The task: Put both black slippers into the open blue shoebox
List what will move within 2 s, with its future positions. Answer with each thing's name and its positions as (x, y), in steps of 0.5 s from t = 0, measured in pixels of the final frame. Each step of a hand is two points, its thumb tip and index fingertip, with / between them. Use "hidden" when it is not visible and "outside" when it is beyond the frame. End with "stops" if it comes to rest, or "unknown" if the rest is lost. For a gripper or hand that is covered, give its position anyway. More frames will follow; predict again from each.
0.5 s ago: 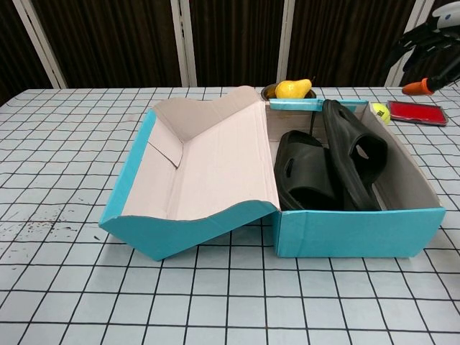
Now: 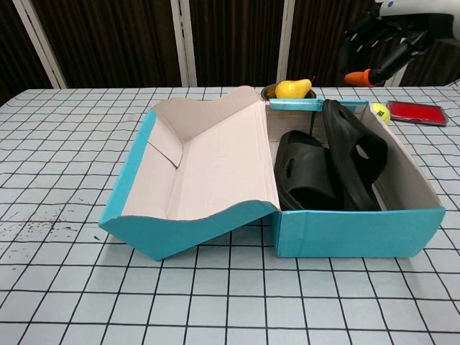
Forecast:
black slipper: (354, 157) (354, 157) (358, 164) stops
five-fingered robot hand: (346, 78)/(341, 70) (319, 100)/(317, 93) (327, 127)/(326, 122) (332, 127)/(328, 121) (354, 96)/(340, 91)

